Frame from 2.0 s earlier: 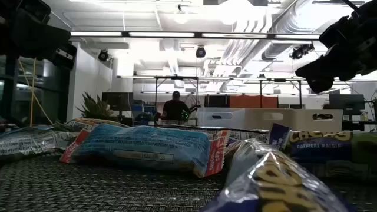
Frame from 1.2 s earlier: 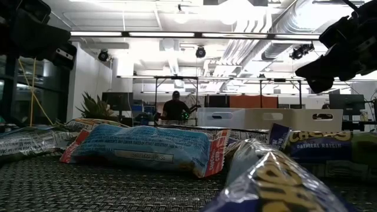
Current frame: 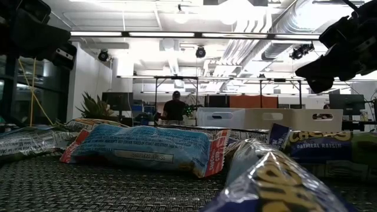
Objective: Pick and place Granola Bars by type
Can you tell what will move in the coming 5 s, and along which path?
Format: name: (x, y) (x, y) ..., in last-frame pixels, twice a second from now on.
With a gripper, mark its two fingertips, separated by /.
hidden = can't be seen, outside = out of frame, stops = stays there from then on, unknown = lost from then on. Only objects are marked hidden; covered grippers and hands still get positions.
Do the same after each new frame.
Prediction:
robot's left gripper: (69, 37)/(69, 37) (73, 34)/(73, 34) (70, 26)/(70, 26) (84, 2)/(84, 2) outside (89, 12)/(89, 12) (57, 22)/(57, 22) (21, 24)/(21, 24) (22, 73)/(23, 73) outside/(21, 100) (11, 131)/(69, 126)

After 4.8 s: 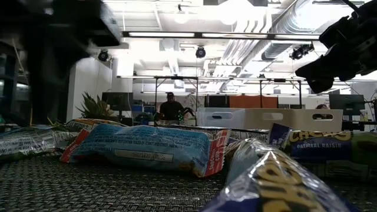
blue granola bar with silver back: (28, 143) (30, 144) (30, 144) (30, 141) (26, 133) (87, 71) hidden (230, 32) (217, 57) (213, 89) (212, 103)
robot's left gripper: outside/(48, 119) outside/(58, 142) outside/(40, 159) outside/(13, 171) outside/(8, 150) (71, 91)/(93, 88) (219, 2)/outside (239, 31)/(246, 23) (216, 63)/(221, 57) (221, 97)/(226, 92) (211, 109)/(217, 105)

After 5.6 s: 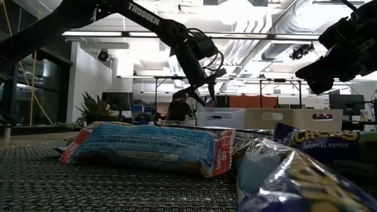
robot's left gripper: (210, 110)/(217, 106) (210, 110)/(221, 104) (202, 70)/(211, 63) (195, 25)/(200, 17) (231, 17)/(229, 8) (244, 55)/(237, 49) (250, 76)/(242, 73) (255, 99)/(246, 99) (264, 121)/(255, 122) (263, 132)/(253, 133) (259, 142)/(249, 143)

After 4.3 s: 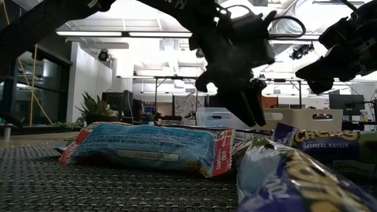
blue granola bar: hidden hidden hidden hidden (249, 132) (251, 124) (249, 131) stops
robot's left gripper: (264, 125)/(255, 125) (261, 137)/(250, 138) (260, 144)/(251, 146) (258, 145)/(253, 146) (257, 144)/(252, 144) (255, 114)/(252, 113) (255, 87)/(253, 84) (252, 122)/(248, 124) (252, 123)/(244, 126) (250, 137)/(242, 142) (249, 145)/(243, 149)

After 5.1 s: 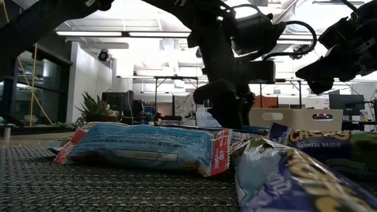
blue granola bar: (249, 131) (251, 130) (249, 96) (231, 32) hidden hidden (213, 50) (214, 76) (216, 108) (216, 118) (216, 121)
blue chocolate chip granola bar: (145, 149) (153, 148) stops
robot's left gripper: (248, 146)/(243, 149) (248, 142)/(247, 143) (260, 103)/(259, 104) (243, 28)/(242, 25) outside outside (225, 24)/(227, 23) (215, 82)/(217, 82) (215, 118)/(217, 117) (214, 121)/(222, 118) (222, 109)/(233, 102)

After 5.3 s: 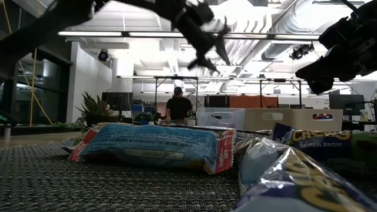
blue chocolate chip granola bar: (154, 148) (154, 148) (154, 148) (154, 148) (154, 148) (154, 148) (154, 148) (154, 148) (154, 148) (158, 145) (164, 141)
robot's left gripper: (221, 72)/(230, 64) (216, 19)/(222, 7) outside outside outside (171, 22)/outside (138, 72)/(117, 53) (133, 104)/(110, 93) (130, 129)/(106, 126) (138, 166)/(112, 175) (140, 166)/(121, 175)

